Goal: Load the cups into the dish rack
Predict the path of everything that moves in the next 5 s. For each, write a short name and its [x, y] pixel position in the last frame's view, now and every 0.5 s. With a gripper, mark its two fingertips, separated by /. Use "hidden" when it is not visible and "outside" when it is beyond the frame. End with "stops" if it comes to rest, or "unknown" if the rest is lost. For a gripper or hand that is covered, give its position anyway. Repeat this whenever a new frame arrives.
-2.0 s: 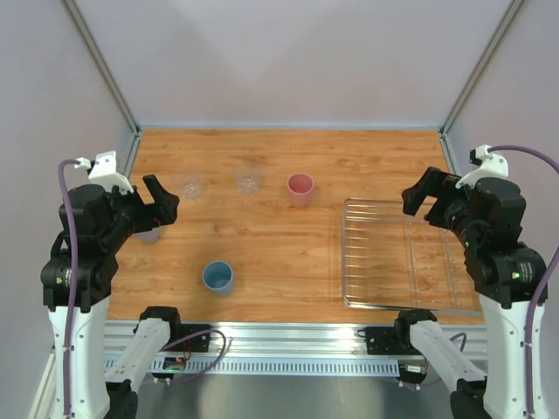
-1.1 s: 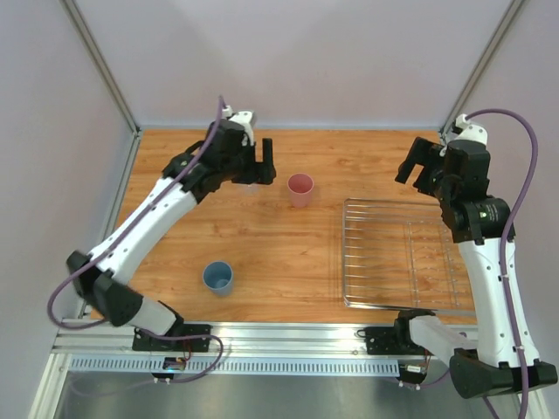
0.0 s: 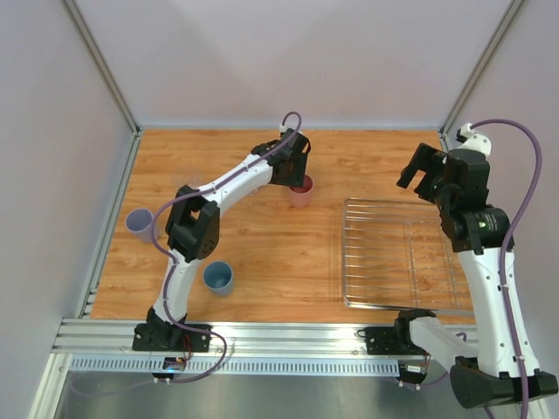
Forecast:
pink cup: [300, 189] [300, 189] [302, 152] [305, 140] [315, 141] [322, 140] [327, 139] [340, 146] [381, 197] [389, 215] [376, 218]
robot's left gripper: [278, 182]/[297, 184] [289, 184]/[289, 184] [289, 150]/[289, 150] [288, 139]/[288, 139] [298, 131]/[298, 131] [309, 136]/[309, 136] [306, 127]/[310, 128] [284, 126]/[312, 141] [233, 139]/[265, 149] [228, 164]/[260, 171] [230, 172]/[261, 178]
robot's right gripper: [406, 171]/[441, 185] [398, 166]/[431, 179] [377, 145]/[401, 163] [354, 129]/[356, 156] [334, 121]/[332, 151] [326, 113]/[321, 142] [324, 110]/[320, 133] [342, 117]/[345, 139] [375, 177]/[398, 183] [381, 201]/[405, 205] [364, 206]/[387, 206]

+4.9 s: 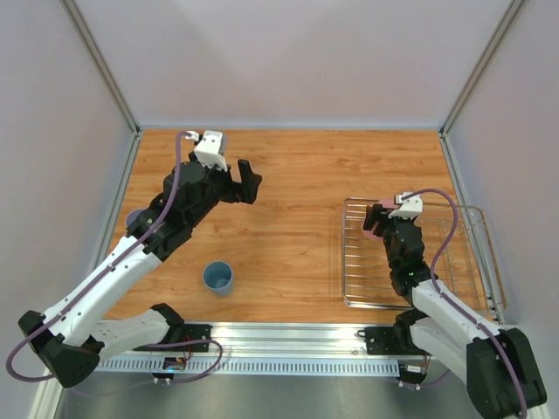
pink cup: [379, 219] [367, 216] [365, 216] [362, 222] [367, 228] stops
clear plastic cup: [248, 179] [248, 179] [248, 179] [248, 179] [248, 179] [248, 179] [248, 179] [248, 179] [248, 178] [267, 142] [287, 126]
robot's left gripper: [229, 170]/[260, 176] [228, 172]/[259, 177] [227, 175]/[259, 180] [225, 177]/[256, 181] [224, 176]/[256, 181] [223, 172]/[254, 173] [229, 168]/[254, 167] [224, 177]/[245, 176] [234, 175]/[234, 175] [257, 136]/[257, 136] [282, 126]/[282, 126]
robot's right gripper: [369, 206]/[392, 208] [354, 204]/[377, 202] [355, 203]/[378, 204] [354, 210]/[376, 213] [353, 209]/[384, 214] [368, 191]/[400, 201] [374, 164]/[409, 175] [375, 180]/[408, 193] [368, 178]/[398, 194] [352, 164]/[374, 184] [324, 128]/[331, 153]

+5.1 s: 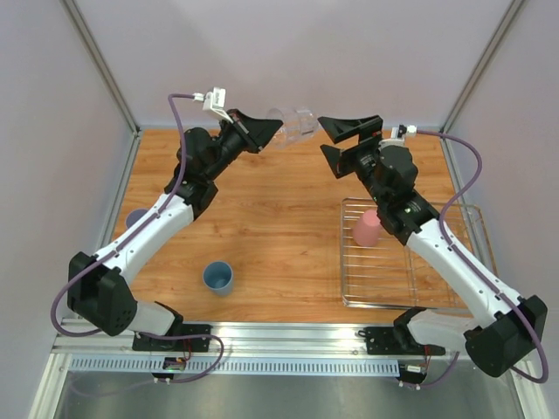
clear plastic cup: [292, 126] [302, 130] [306, 133] [365, 142] hidden hidden hidden hidden [391, 230] stops
robot's left gripper: [280, 121]/[280, 121] [293, 124]/[293, 124] [290, 122]/[297, 126] [256, 122]/[286, 136] [245, 139]/[275, 152] [242, 154]/[271, 166] [238, 155]/[267, 165] [237, 155]/[267, 166] [238, 156]/[267, 167] [239, 156]/[268, 167] [231, 157]/[263, 162]
robot's right gripper: [322, 117]/[324, 144] [312, 106]/[308, 133] [311, 103]/[308, 125] [367, 118]/[380, 136] [409, 200]/[432, 214] [412, 206]/[434, 222] [403, 207]/[423, 223] [405, 210]/[422, 228] [402, 205]/[417, 224] [401, 197]/[420, 223] [402, 164]/[428, 190]

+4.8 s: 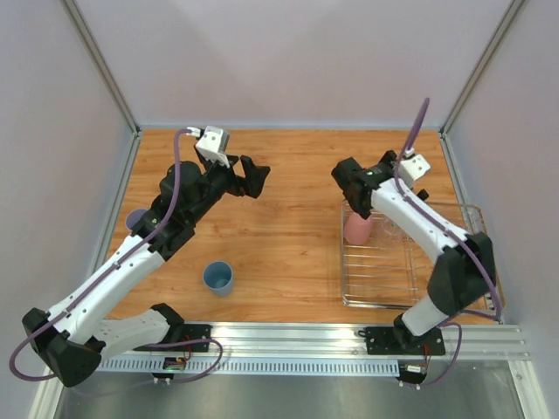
robot's left gripper: [238, 158]/[268, 167] [184, 165]/[217, 160] [190, 169]/[215, 168] [192, 170]/[214, 168] [194, 174]/[208, 172] [202, 175]/[202, 175] stops
robot's right gripper: [402, 173]/[423, 199] [376, 139]/[413, 150] [358, 187]/[391, 192] [366, 190]/[397, 201] [382, 201]/[411, 221] [385, 228]/[410, 251] [391, 224]/[408, 246] [394, 215]/[407, 235] [401, 208]/[412, 227] [395, 234]/[396, 235] [387, 240]/[388, 241]

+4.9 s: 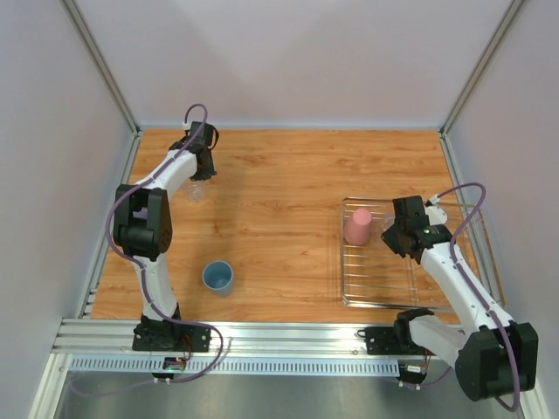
clear plastic cup: [194, 186] [193, 181] [198, 170] [245, 126] [281, 112] [284, 119] [278, 116] [278, 115] [280, 113] [292, 126] [339, 160]
robot's left gripper: [202, 179]/[202, 179] [202, 178]/[202, 178] [202, 166]/[202, 166] [245, 119]/[245, 119] [274, 111]/[274, 111] [286, 120]/[286, 120] [281, 121]/[281, 121] [281, 122]/[281, 122] [284, 125]/[284, 125] [282, 127]/[286, 131] [249, 126]/[274, 138]
robot's right gripper: [387, 240]/[388, 241] [390, 232]/[392, 233] [385, 192]/[408, 214] [343, 135]/[358, 157] [308, 112]/[313, 135] [293, 102]/[296, 126] [291, 97]/[294, 120] [286, 95]/[292, 116] [284, 100]/[289, 120] [289, 101]/[293, 118] [335, 140]/[354, 150]

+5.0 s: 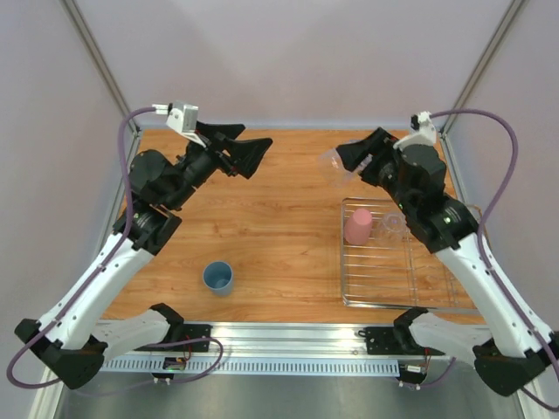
clear plastic cup: [343, 162] [379, 222] [397, 258] hidden hidden hidden hidden [395, 266] stops
robot's left gripper: [244, 126]/[270, 138] [227, 147]/[255, 157] [223, 161]/[251, 169] [218, 163]/[247, 170] [215, 164]/[244, 171] [212, 164]/[241, 171] [212, 165]/[241, 172] [207, 168]/[238, 172] [180, 238]/[213, 238] [192, 275]/[213, 272] [207, 265]/[211, 265]
robot's right gripper: [342, 147]/[362, 157] [388, 224]/[411, 235] [387, 239]/[410, 250] [400, 249]/[421, 264] [403, 247]/[424, 263] [400, 249]/[420, 264] [395, 246]/[420, 264] [394, 220]/[423, 240] [347, 199]/[379, 207] [335, 197]/[365, 202] [321, 192]/[351, 200]

